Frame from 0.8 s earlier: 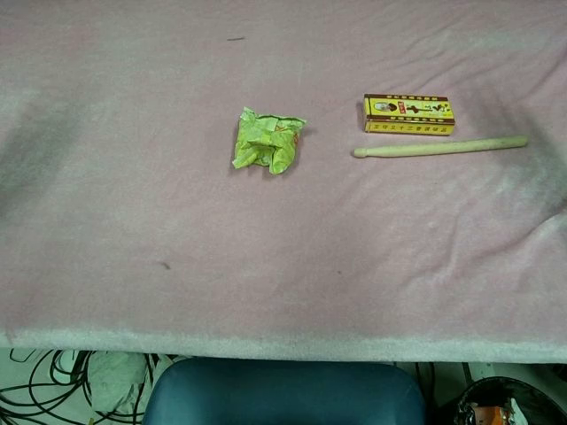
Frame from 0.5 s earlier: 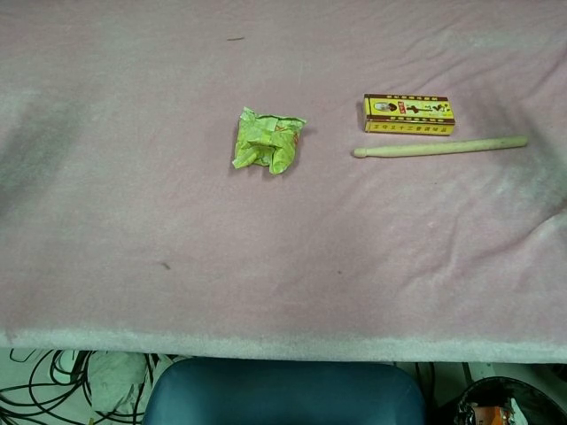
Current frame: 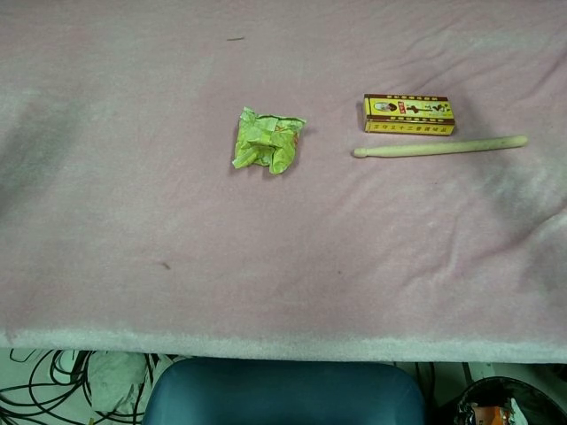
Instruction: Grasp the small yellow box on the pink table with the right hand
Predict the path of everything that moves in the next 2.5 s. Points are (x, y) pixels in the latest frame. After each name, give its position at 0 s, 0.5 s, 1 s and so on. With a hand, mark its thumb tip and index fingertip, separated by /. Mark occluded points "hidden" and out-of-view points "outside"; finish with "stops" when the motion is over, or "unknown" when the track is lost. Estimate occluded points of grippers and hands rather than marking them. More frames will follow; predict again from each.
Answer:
small yellow box: (408, 114) (408, 114) (408, 114) (408, 113) (416, 91) (431, 59)
robot hand with black fingers: outside (444, 89)/(429, 6) (421, 118)/(406, 53) (406, 134)/(394, 85) (413, 116)/(406, 69) (426, 89)/(420, 35)

